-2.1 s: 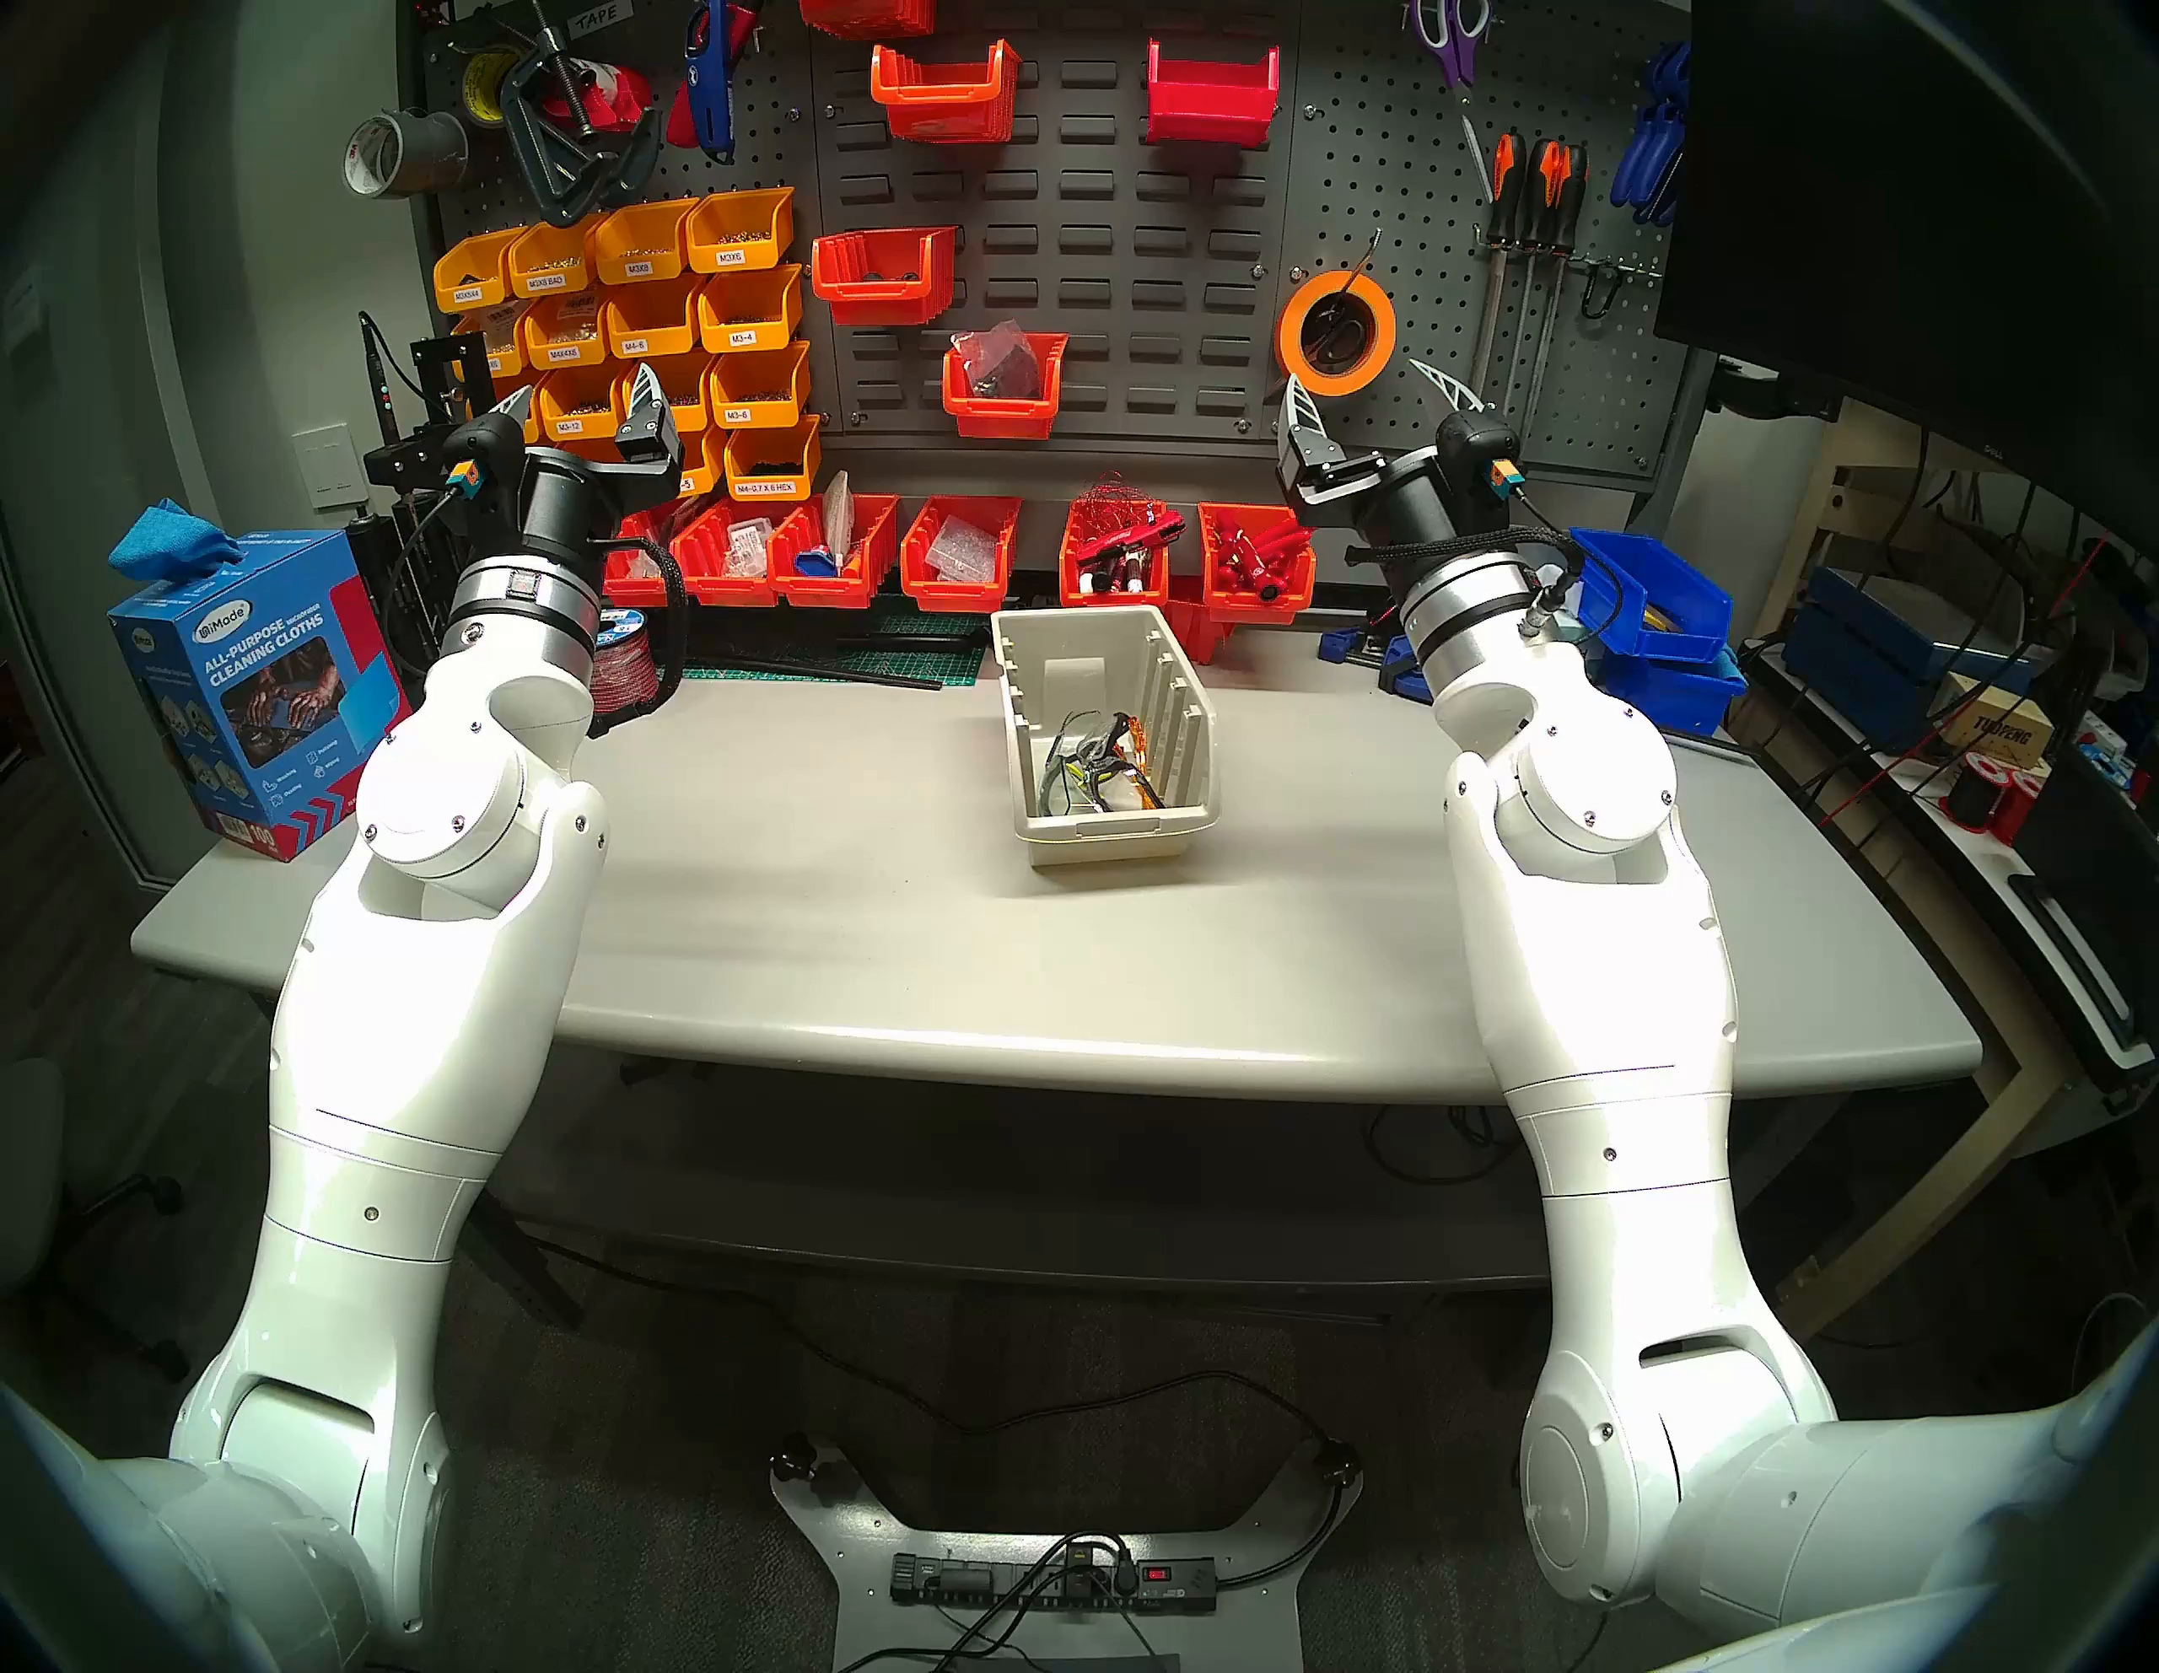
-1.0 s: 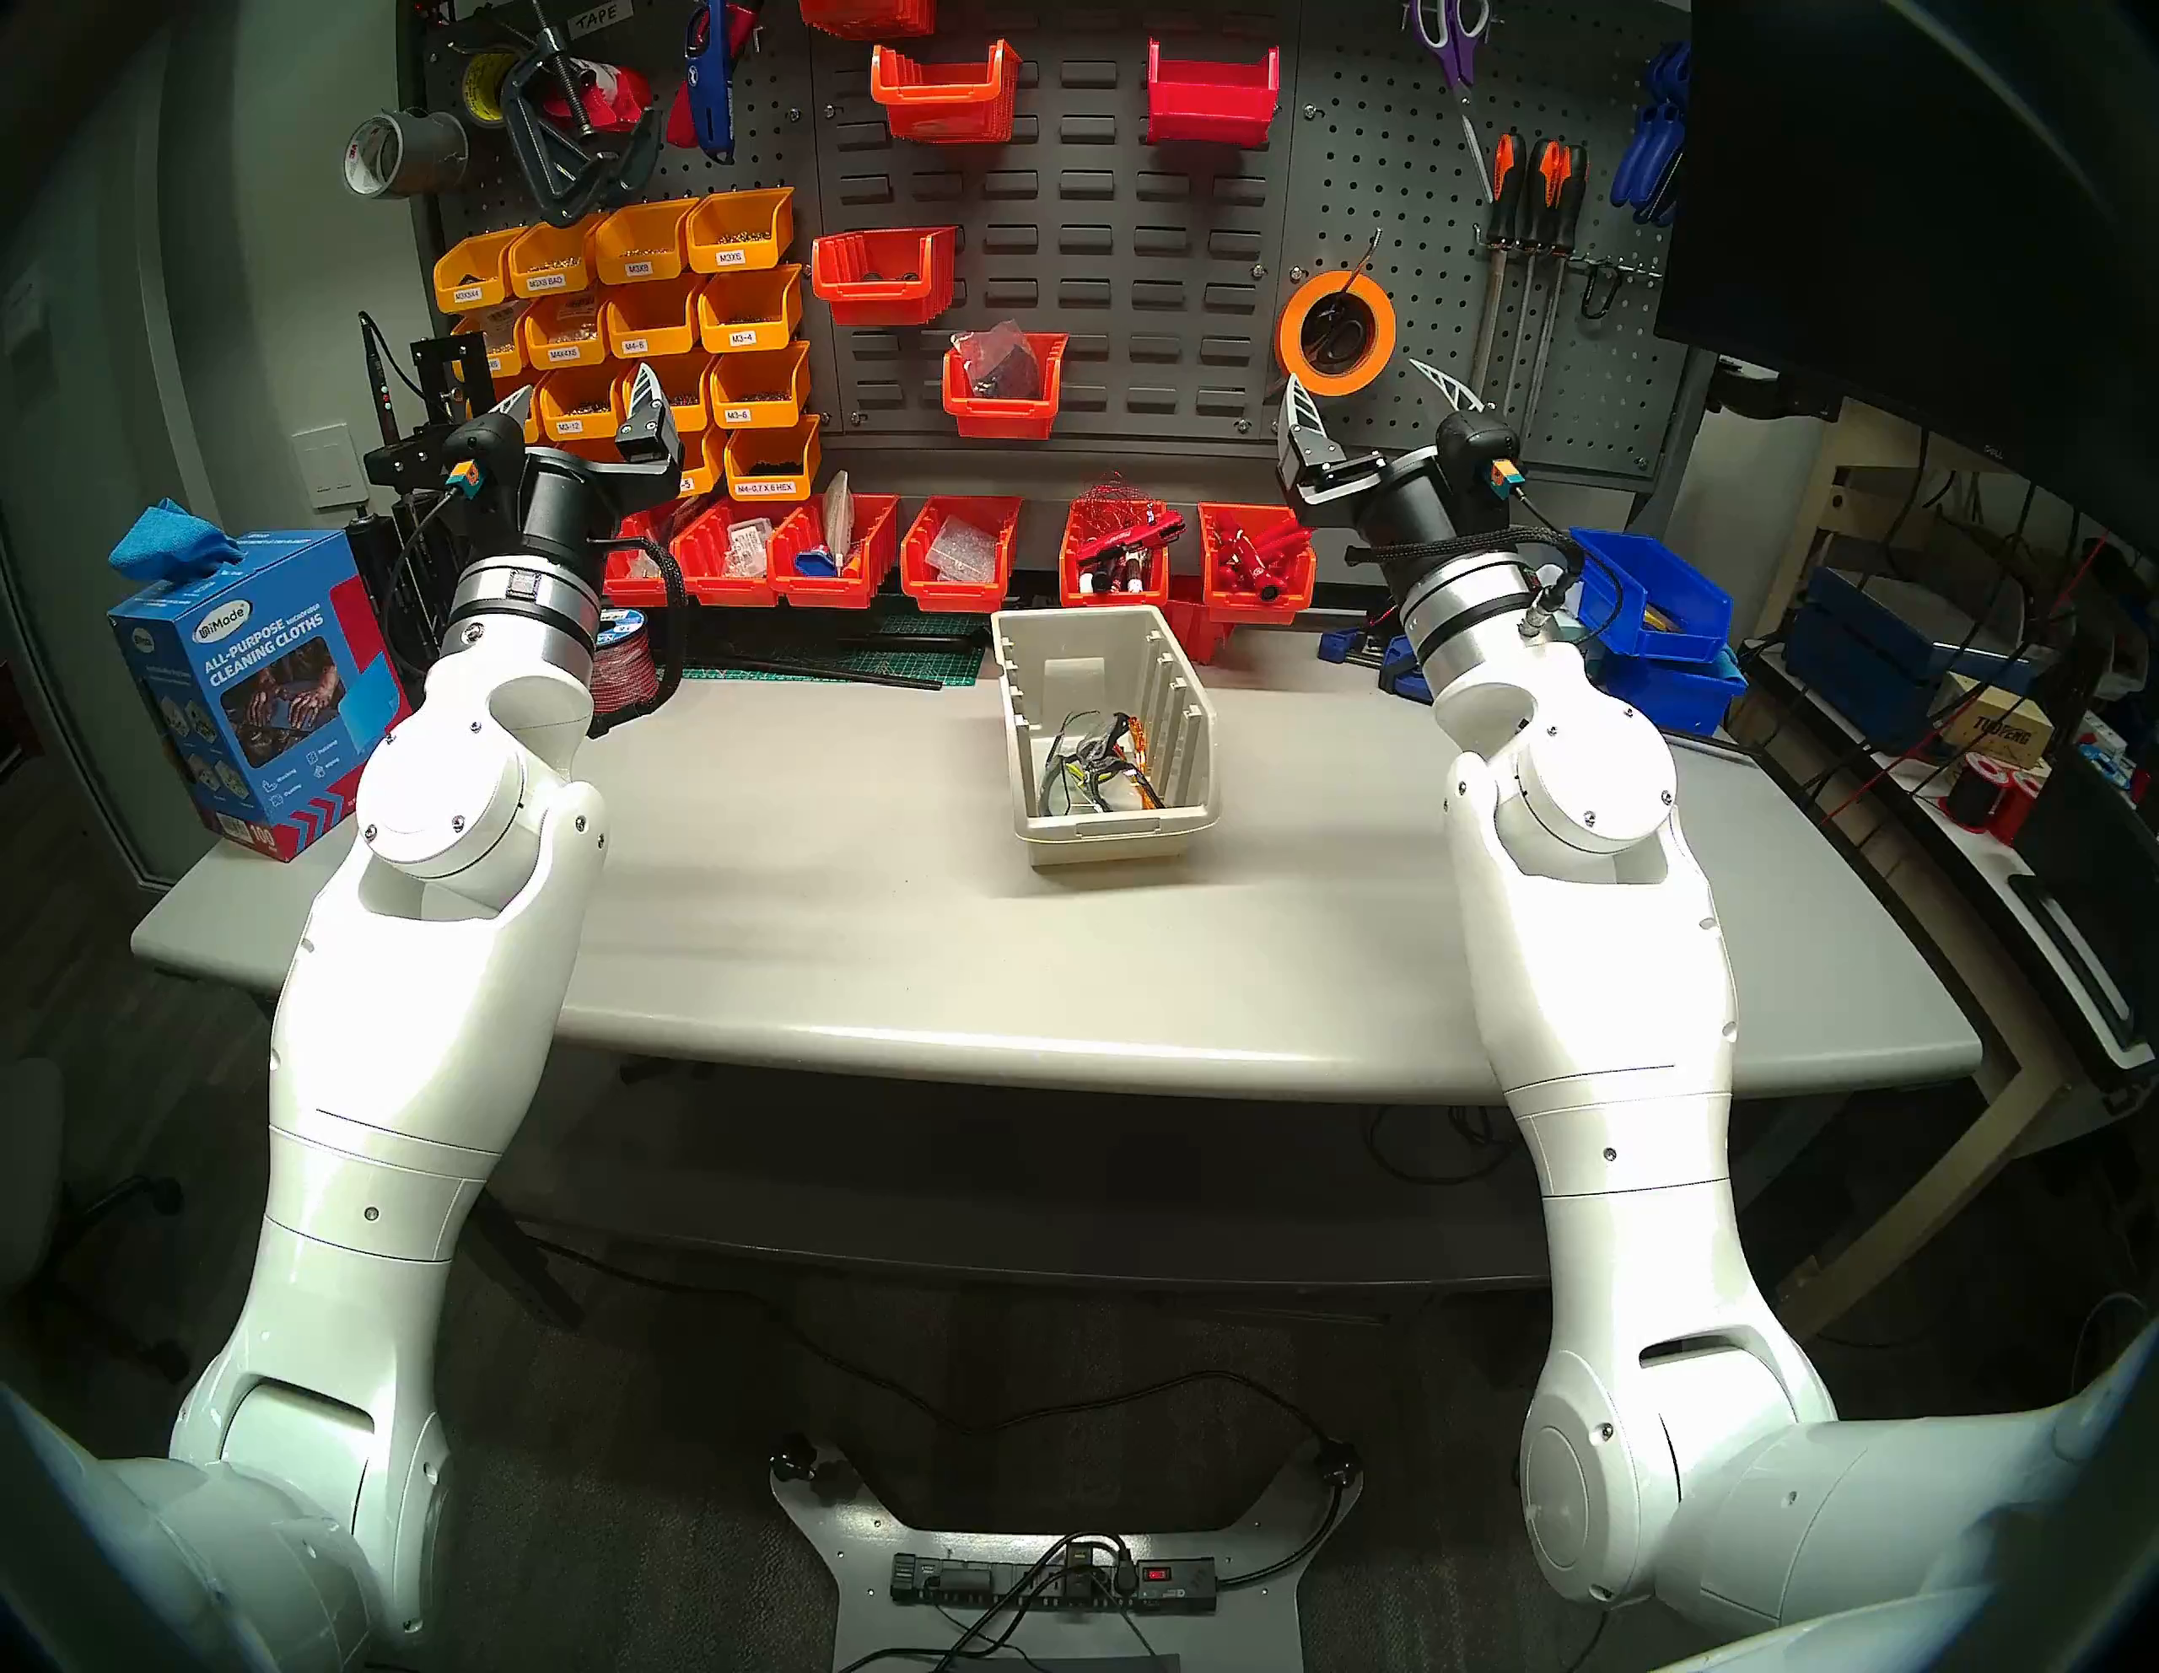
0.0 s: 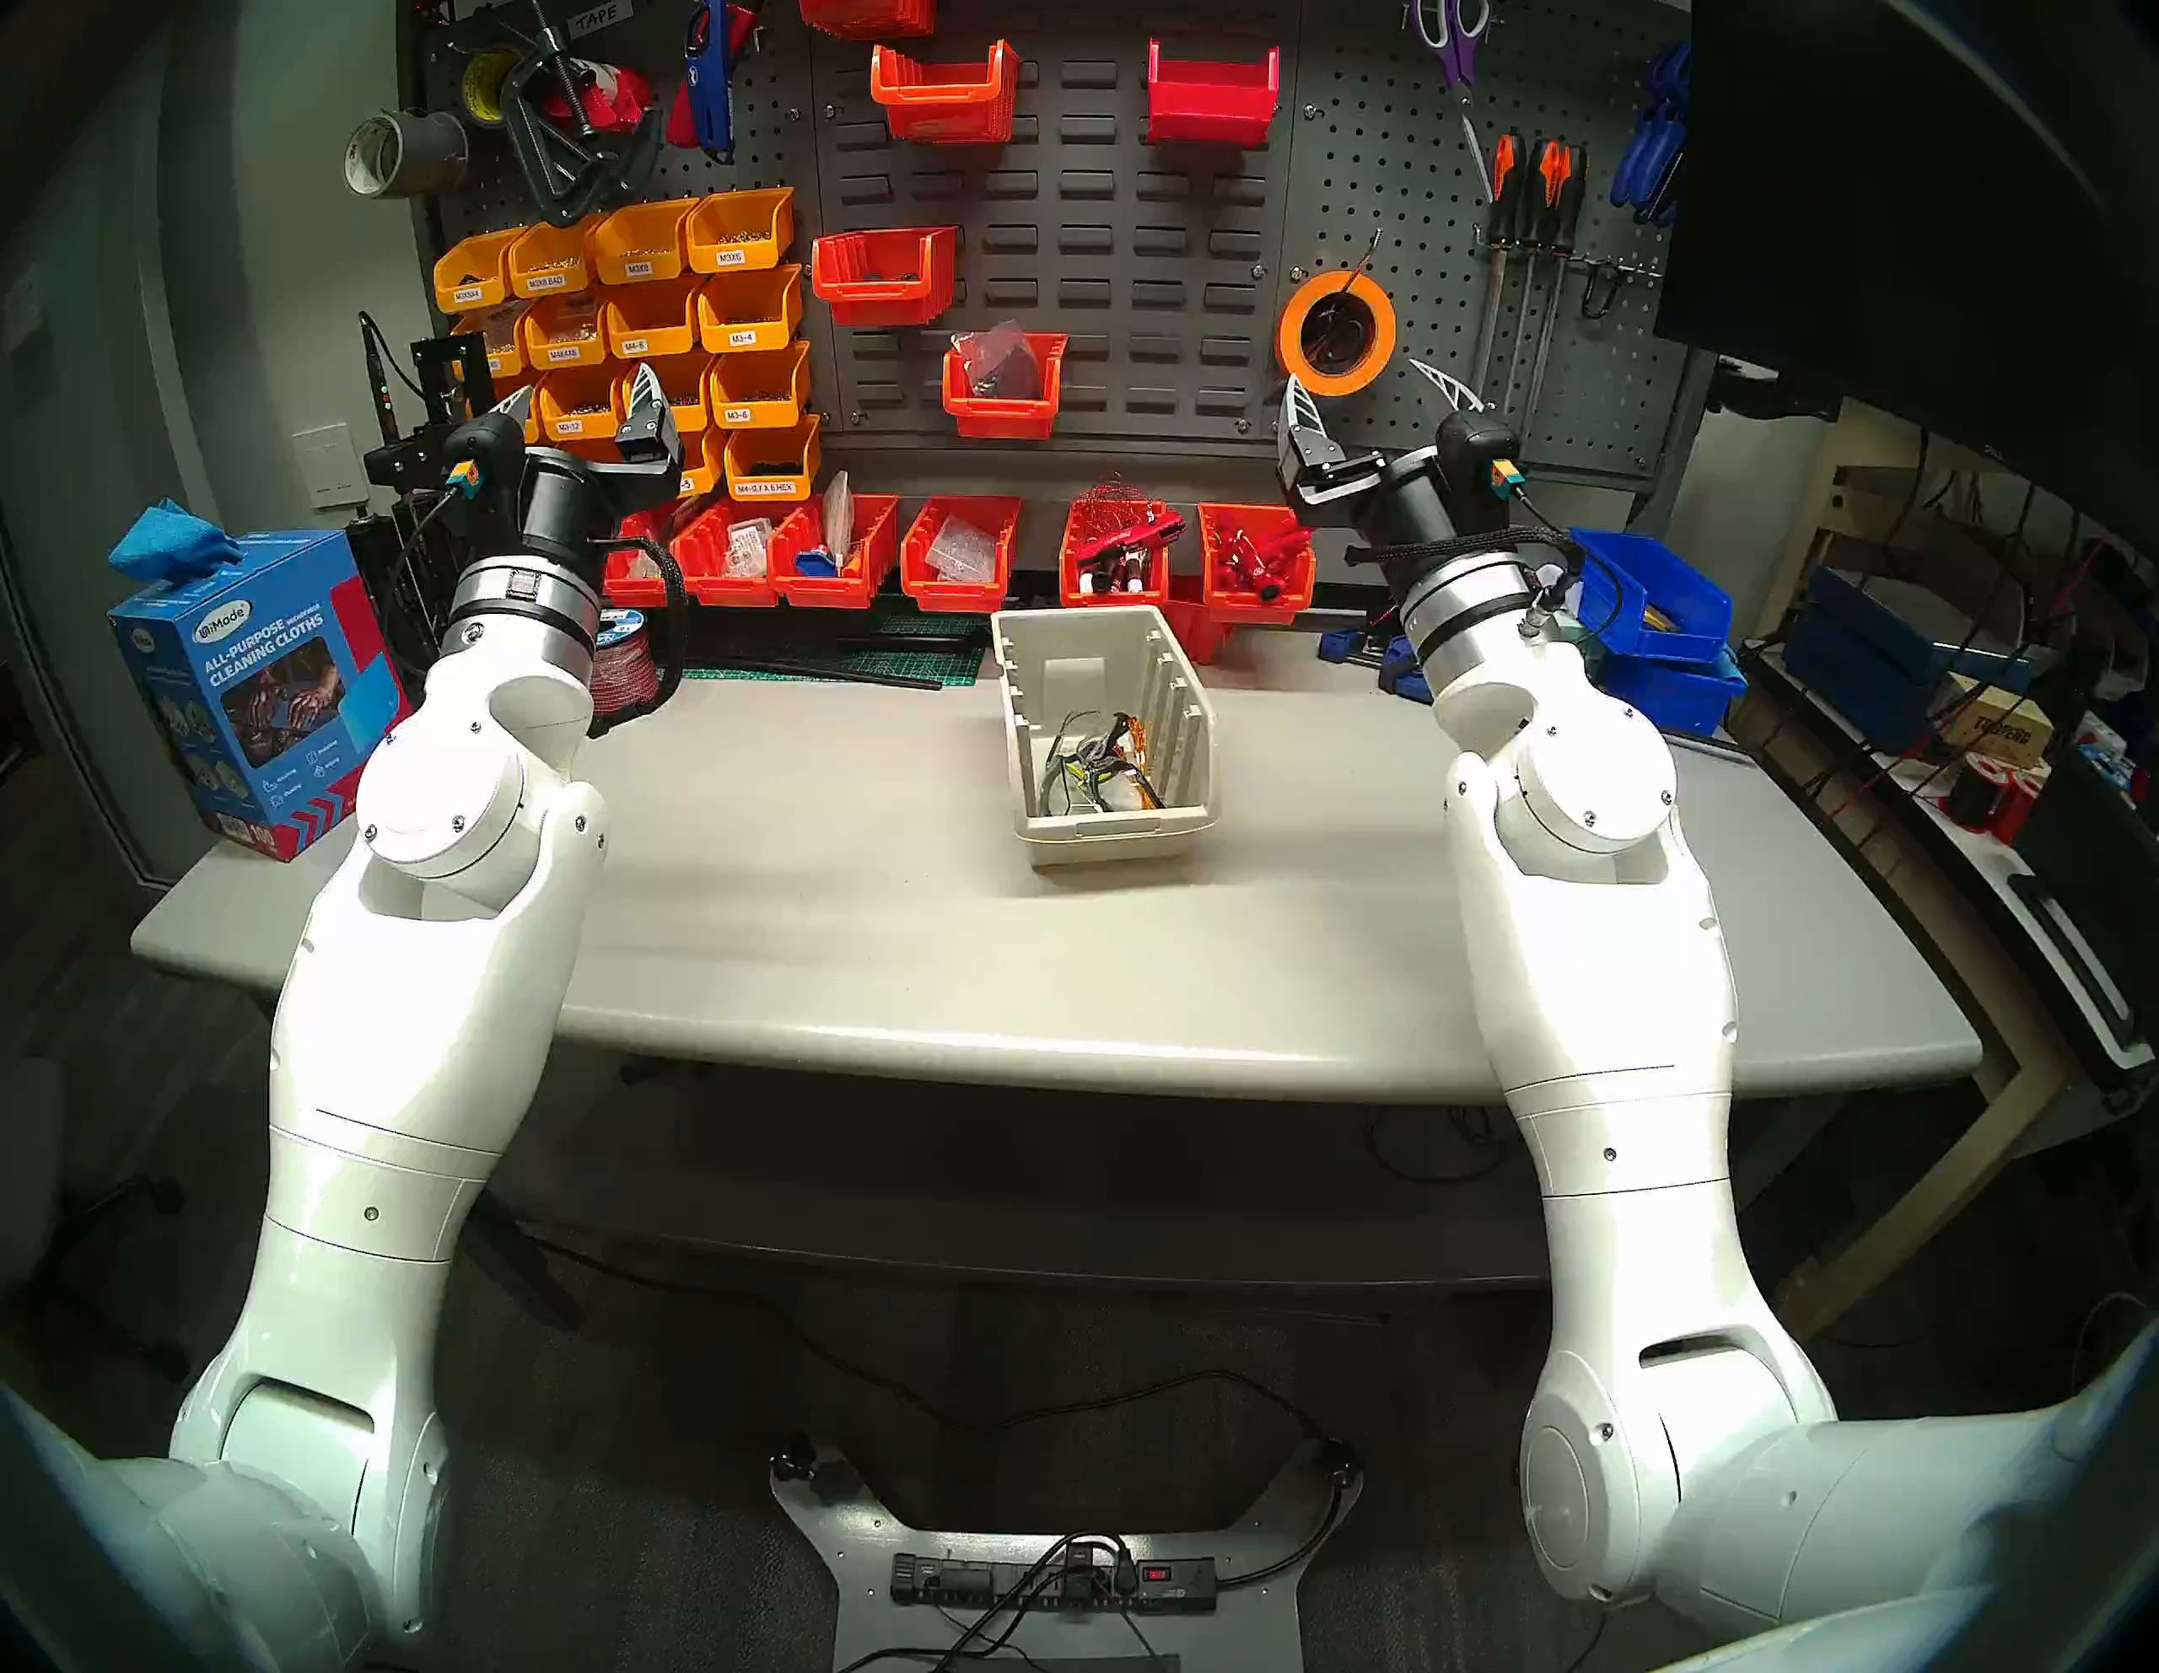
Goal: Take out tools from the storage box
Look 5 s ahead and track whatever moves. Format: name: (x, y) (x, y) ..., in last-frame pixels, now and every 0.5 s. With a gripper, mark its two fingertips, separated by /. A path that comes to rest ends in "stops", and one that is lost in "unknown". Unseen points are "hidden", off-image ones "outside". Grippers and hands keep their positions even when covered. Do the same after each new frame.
robot's right gripper: (1425, 400)/(1313, 412) (1344, 331)/(1227, 348) (1291, 276)/(1171, 295) (1296, 289)/(1180, 306) (1285, 288)/(1169, 306) (1171, 399)/(1065, 435) (1162, 563)/(1065, 614) (1108, 647)/(1025, 716) (1140, 640)/(1057, 706) (1106, 698)/(1033, 771) (1096, 705)/(1027, 783)

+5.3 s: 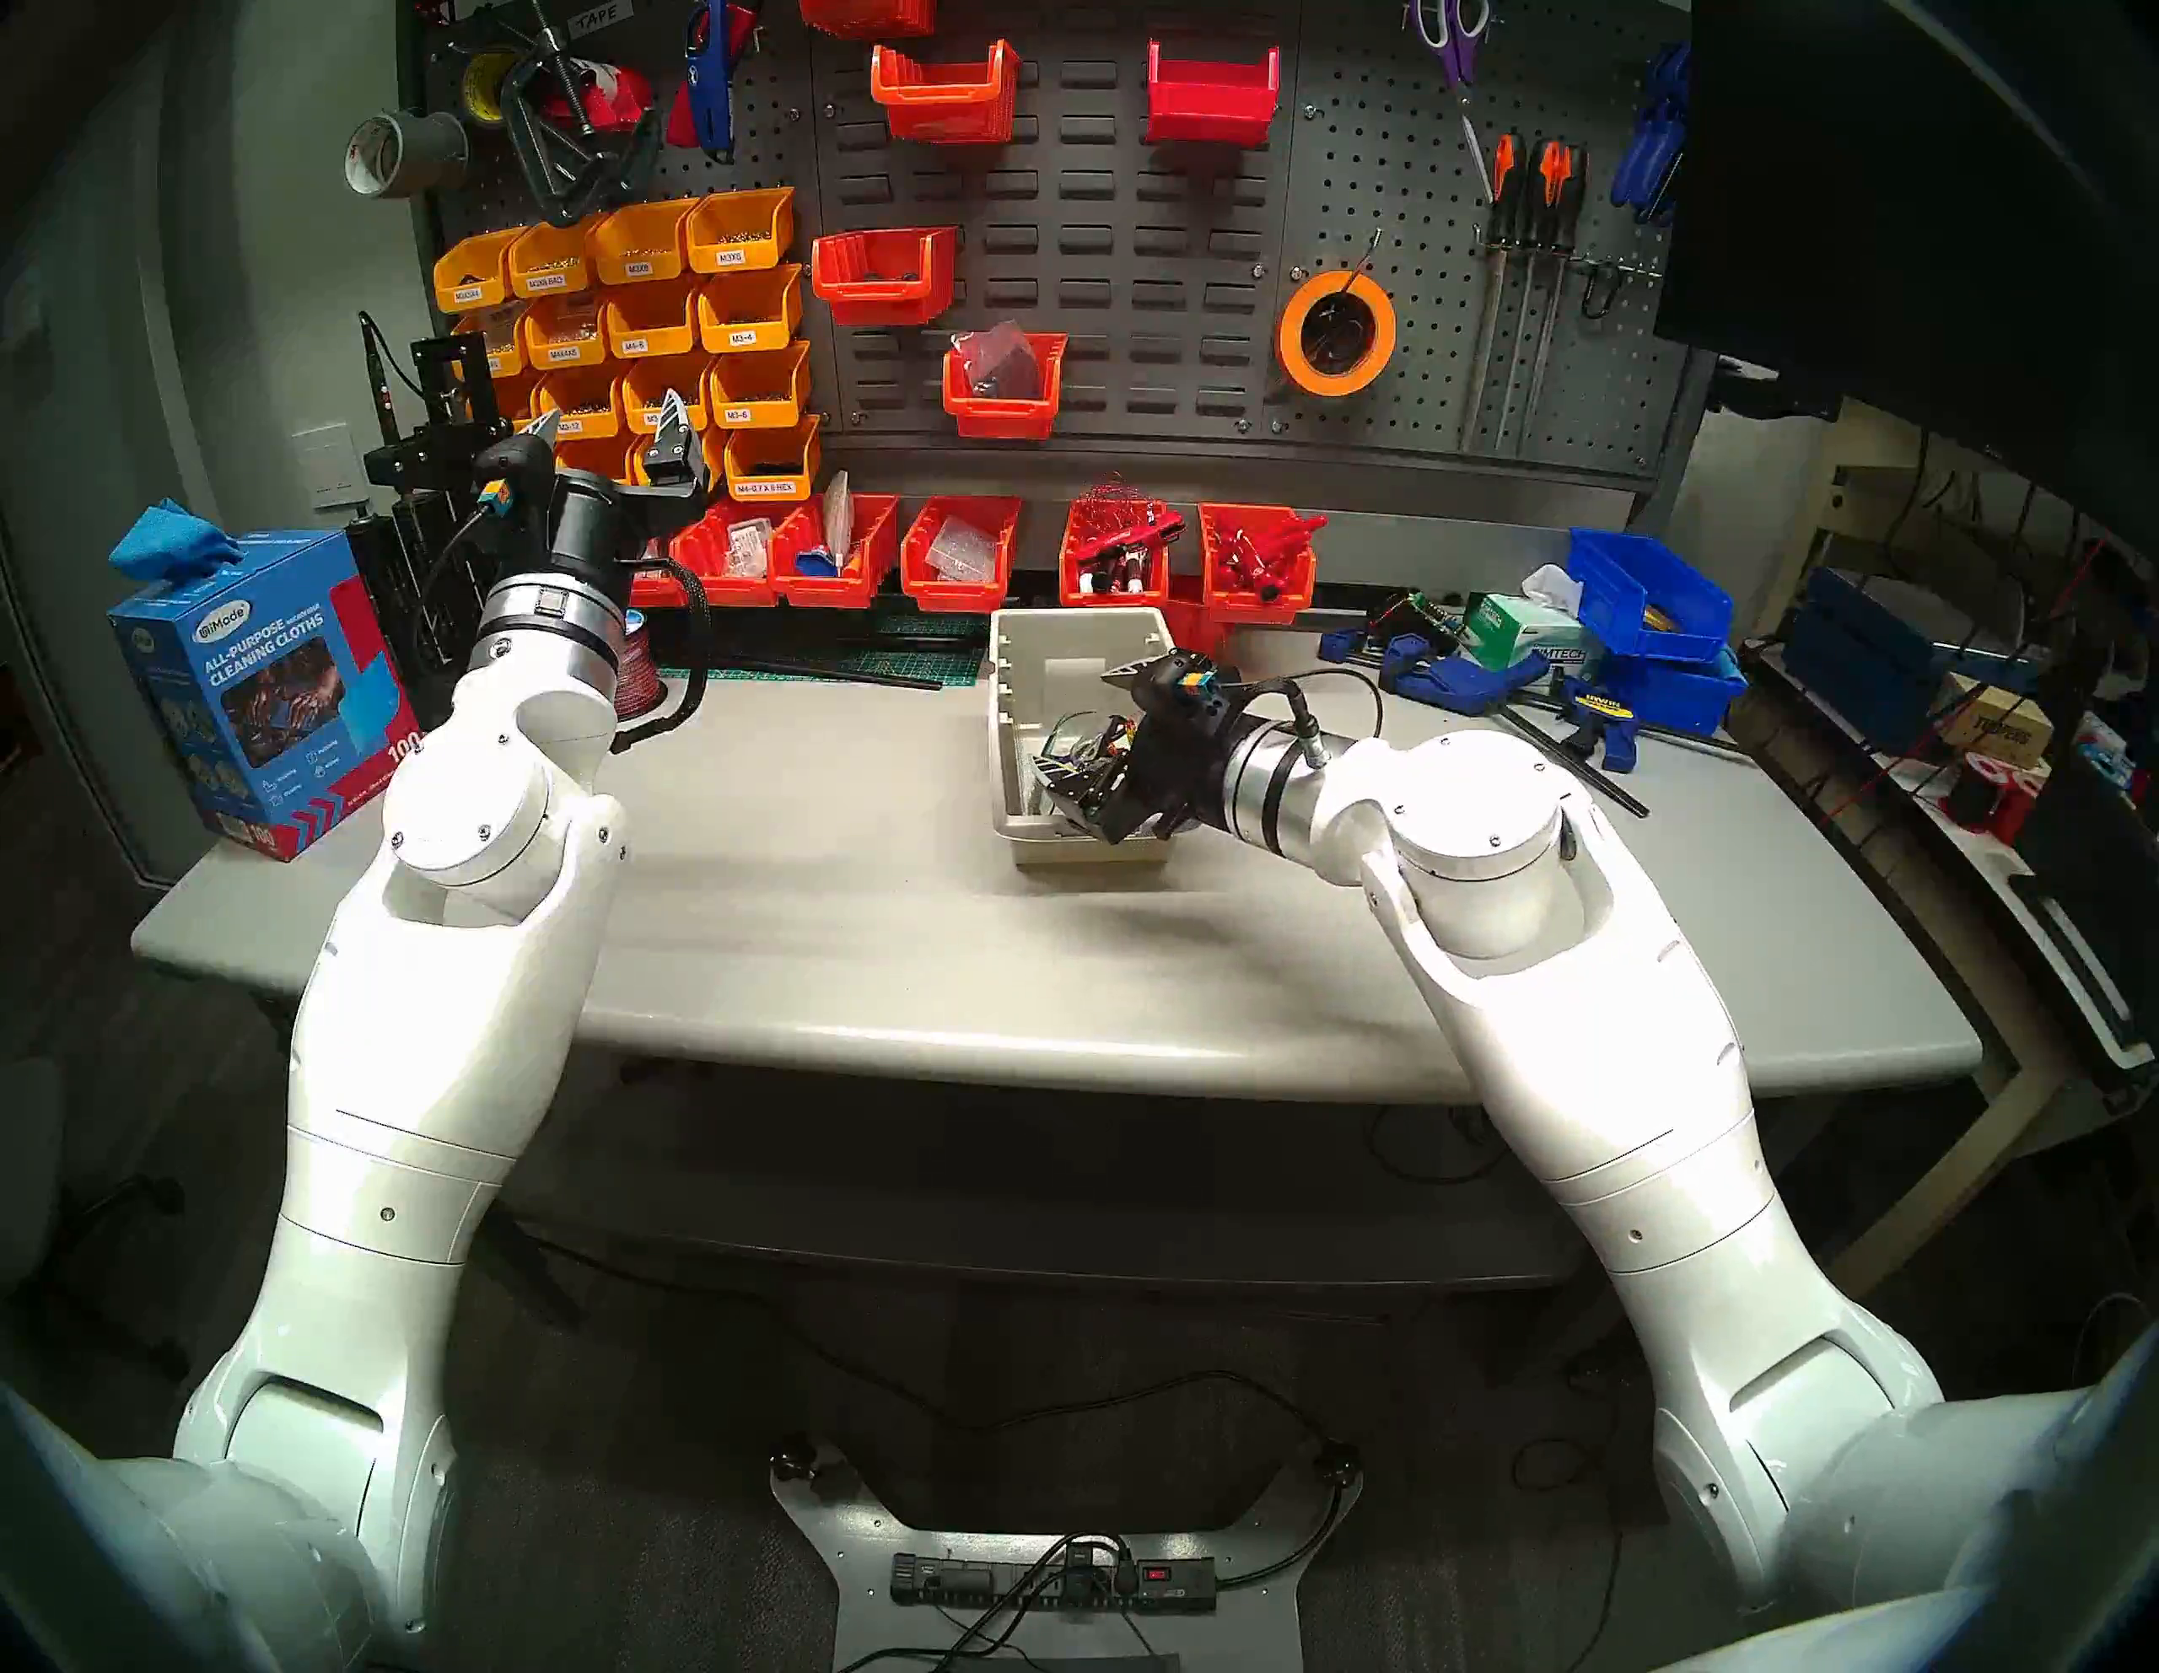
yellow and black safety glasses: (1063, 769) (1065, 769) (1059, 769) (1041, 772) (1031, 777) (1037, 778) (1039, 779) (1032, 786) stops
robot's right gripper: (1127, 688)/(1057, 765) (1127, 692)/(1072, 773) (1099, 690)/(1053, 768) (1032, 705)/(998, 786) (1039, 697)/(1018, 783) (1082, 673)/(1060, 762) (1063, 693)/(1043, 783) (1029, 708)/(1011, 796) (1005, 717)/(992, 806) (1031, 590)/(1022, 679) (1061, 635)/(1092, 727)

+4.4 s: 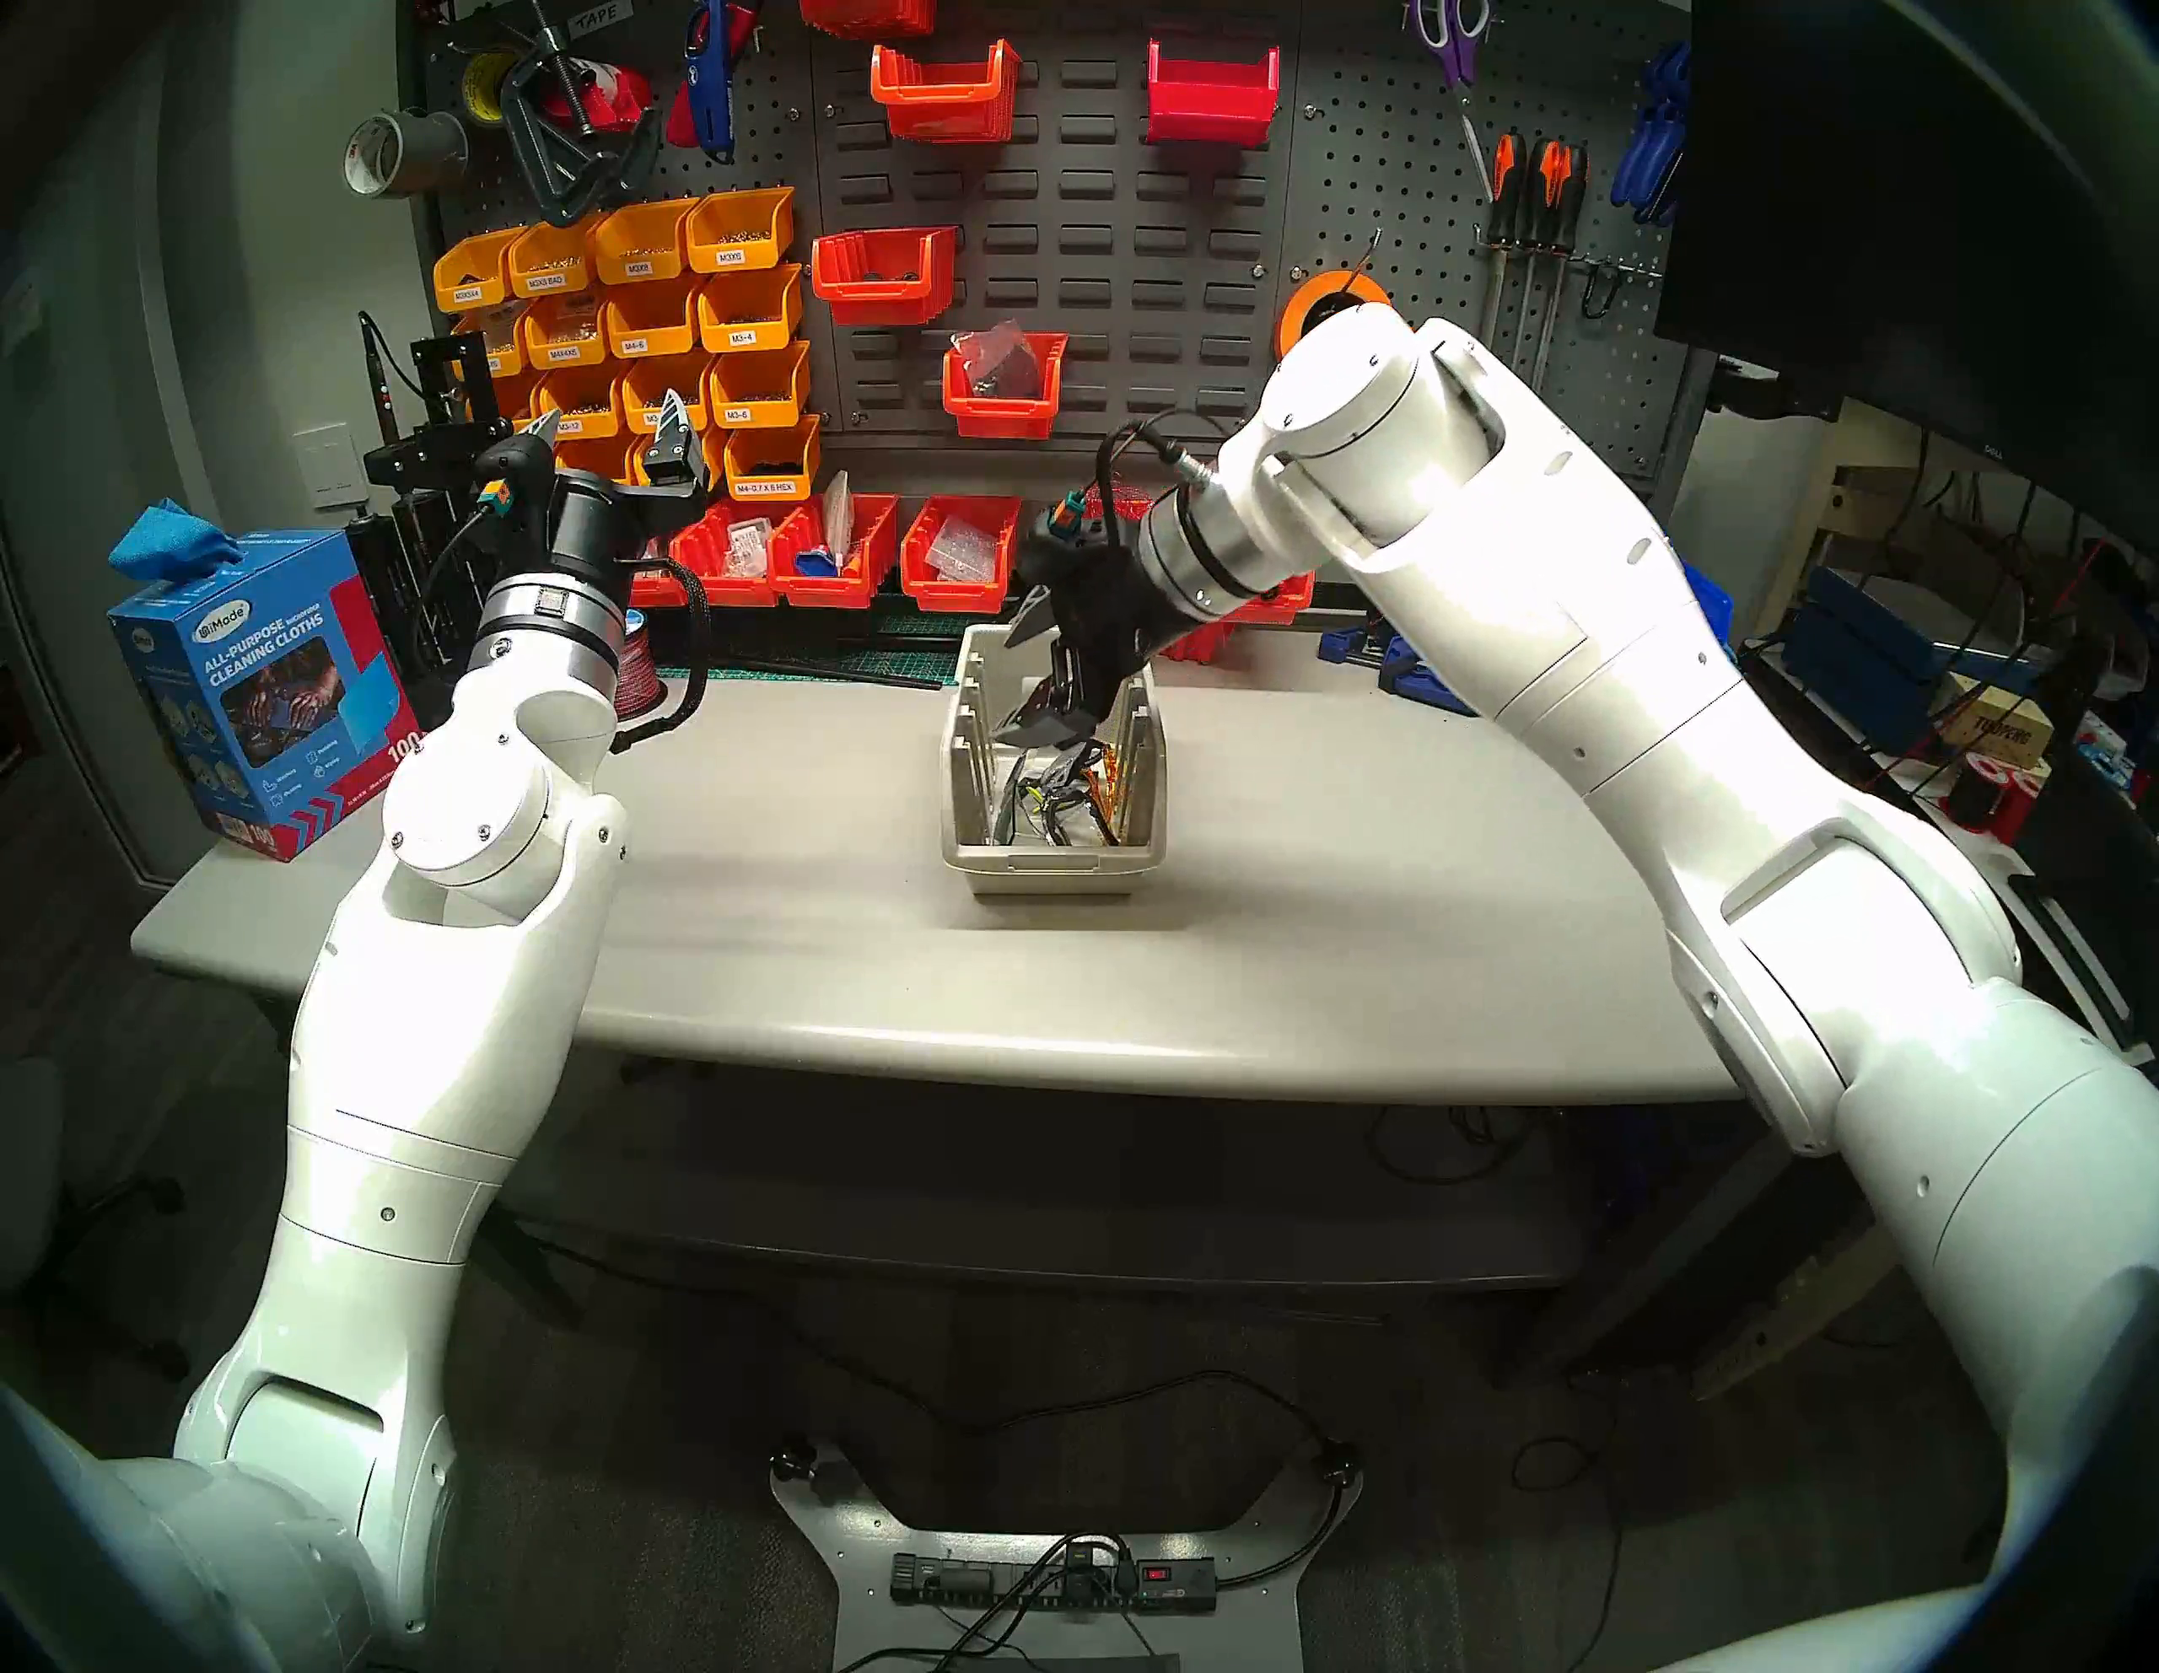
beige storage bin: (1056, 759) (1056, 759) (1053, 756) (1042, 749) (1032, 742) (1032, 742) (1032, 742) (1026, 743) (1015, 745) (988, 745) (992, 756)
orange and black safety glasses: (1083, 793) (1083, 793) (1079, 789) (1071, 779) (1063, 769) (1063, 769) (1063, 769) (1055, 769) (1042, 769) (1019, 769) (1022, 779)
yellow and black safety glasses: (1026, 793) (1026, 793) (1026, 789) (1015, 781) (1005, 772) (1005, 772) (1005, 772) (999, 774) (988, 776) (982, 779) (999, 793)
robot's right gripper: (1031, 611)/(1019, 699) (1050, 628)/(1075, 720) (1061, 642)/(1107, 733) (1032, 654)/(1090, 740) (1026, 620)/(1087, 706) (997, 614)/(1063, 698) (965, 645)/(1030, 727) (947, 665)/(1010, 747) (937, 677)/(1004, 757) (929, 706)/(1000, 783) (948, 728)/(1019, 802)

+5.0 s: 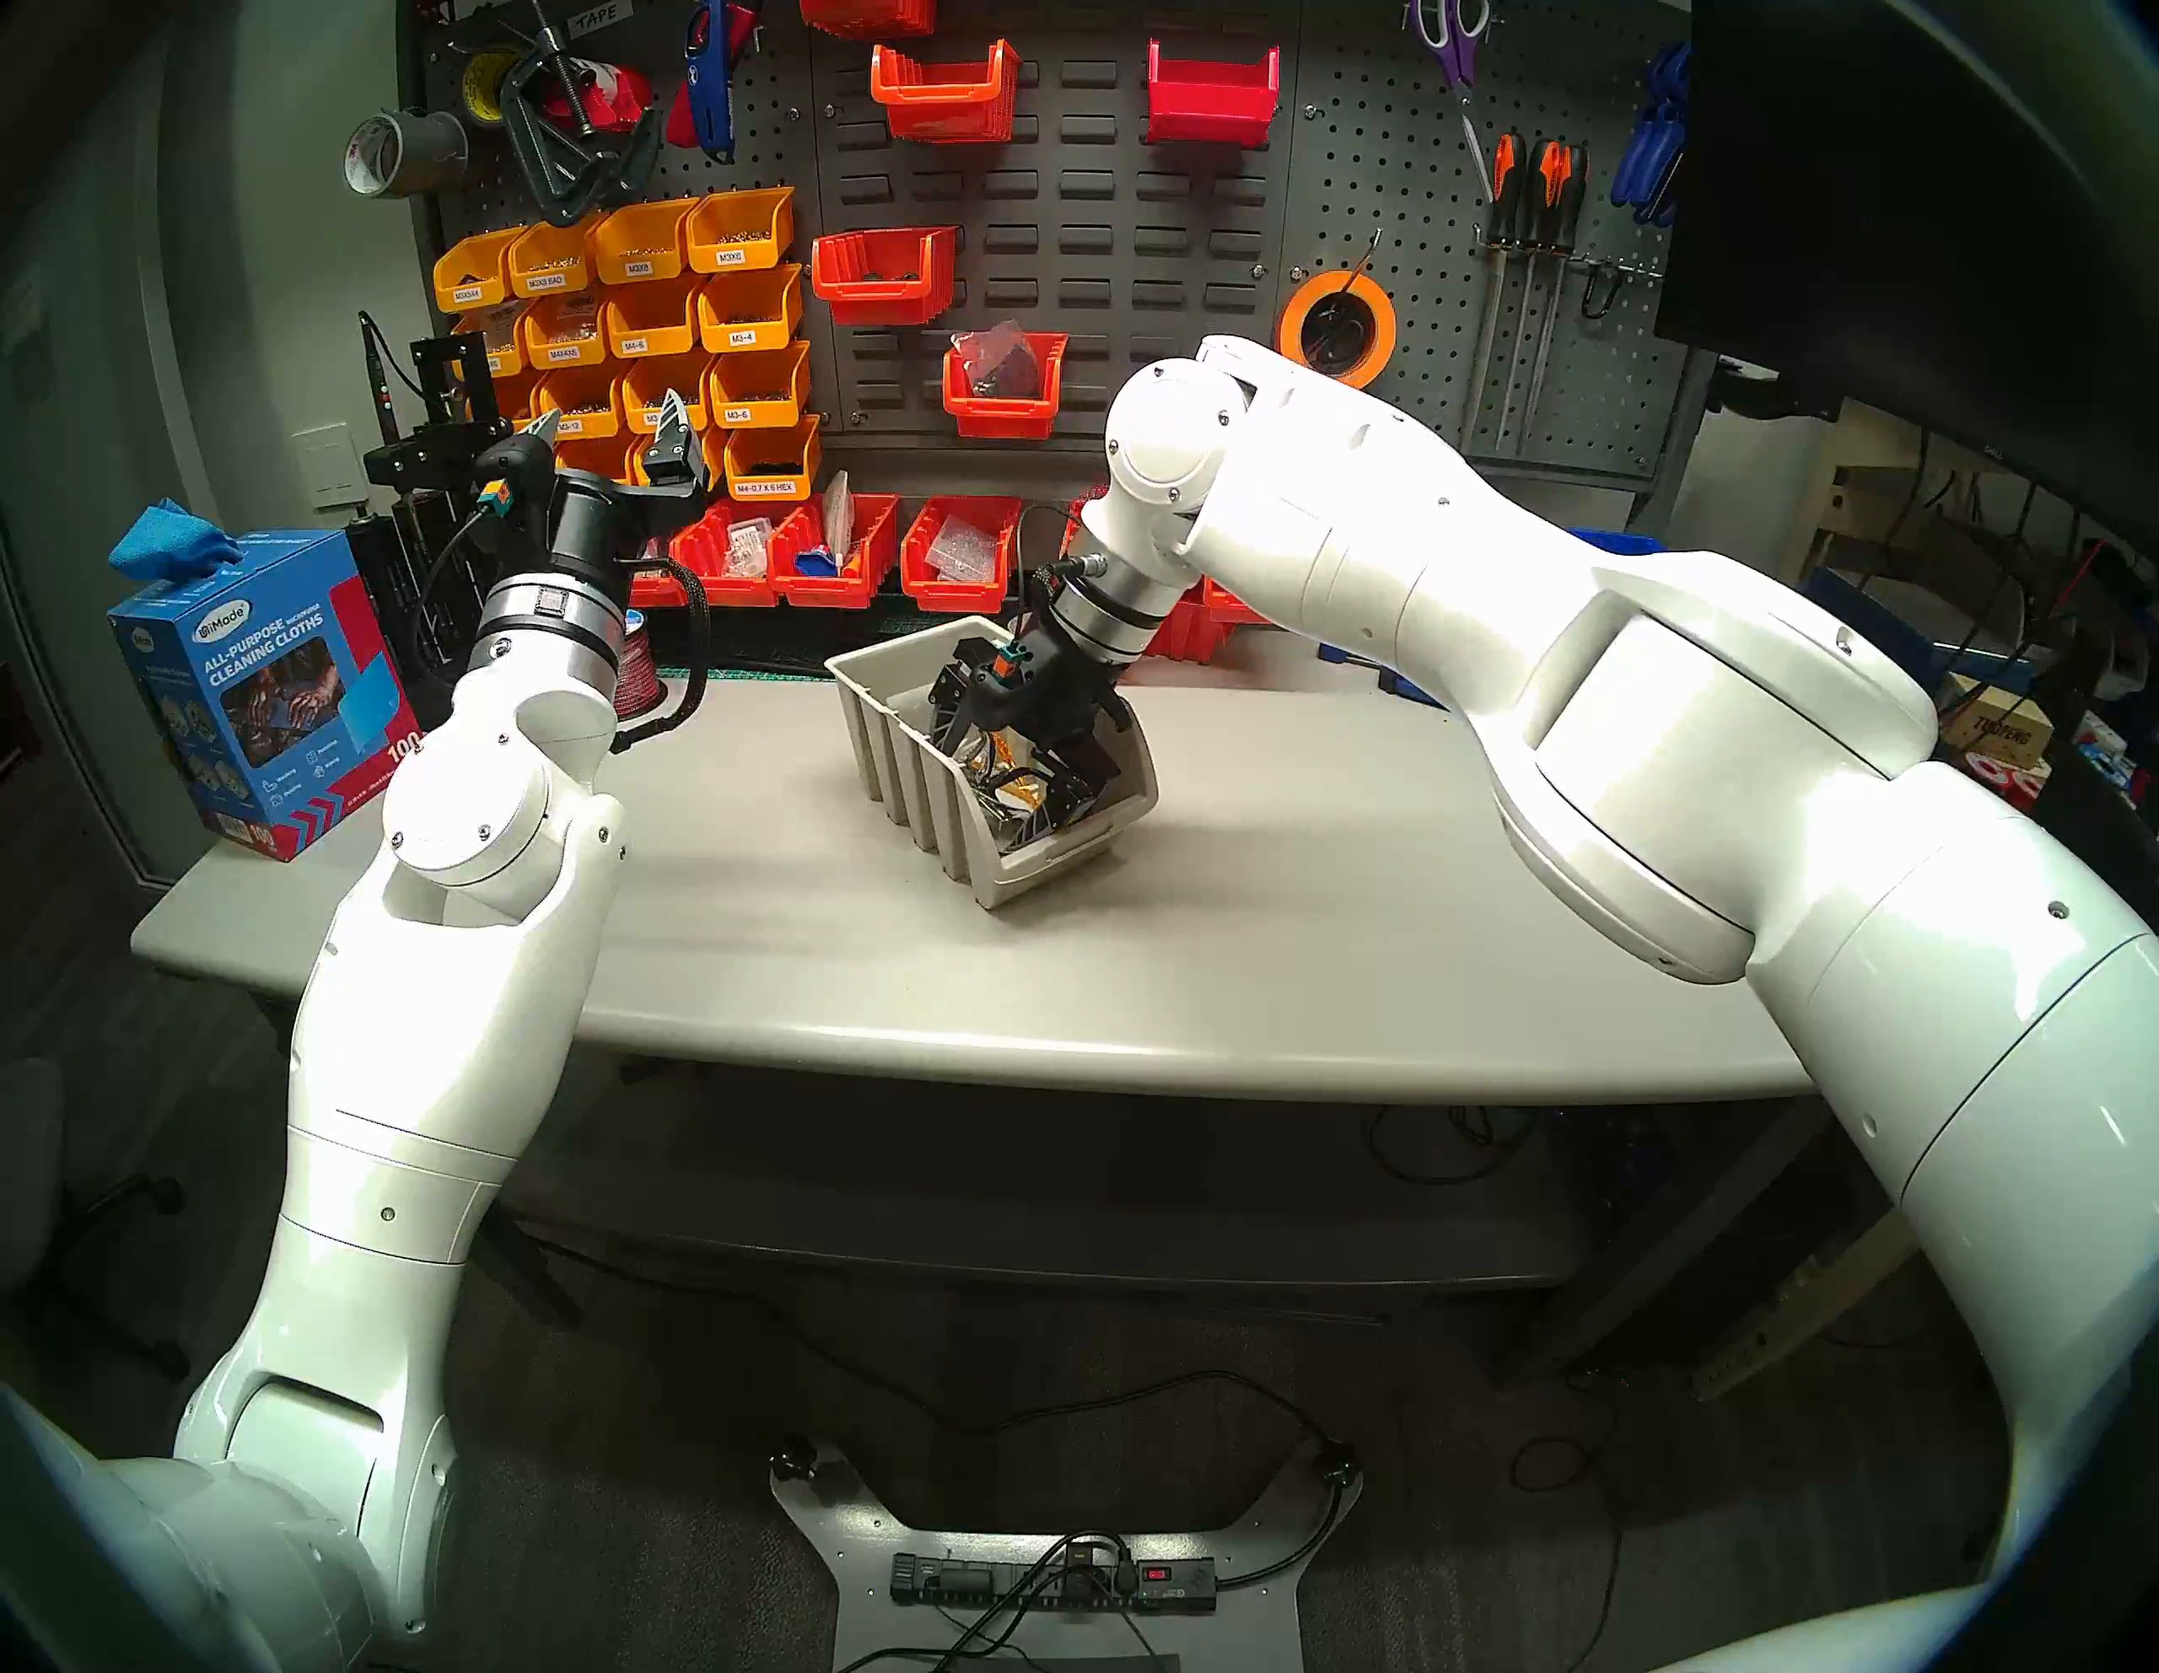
orange and black safety glasses: (1022, 779) (1012, 776) (1012, 778) (1014, 781) (1011, 780) (1019, 795) (1004, 777) (969, 727) (936, 666) (985, 606) (1086, 594)
robot's right gripper: (948, 728)/(1019, 802) (974, 731)/(1045, 803) (1001, 754)/(1007, 761) (976, 730)/(1028, 786) (979, 719)/(1034, 780) (979, 743)/(1041, 809) (992, 796)/(1034, 835) (1010, 762)/(1015, 767) (995, 646)/(997, 649) (1020, 555)/(1021, 558) (1155, 583)/(1156, 586)

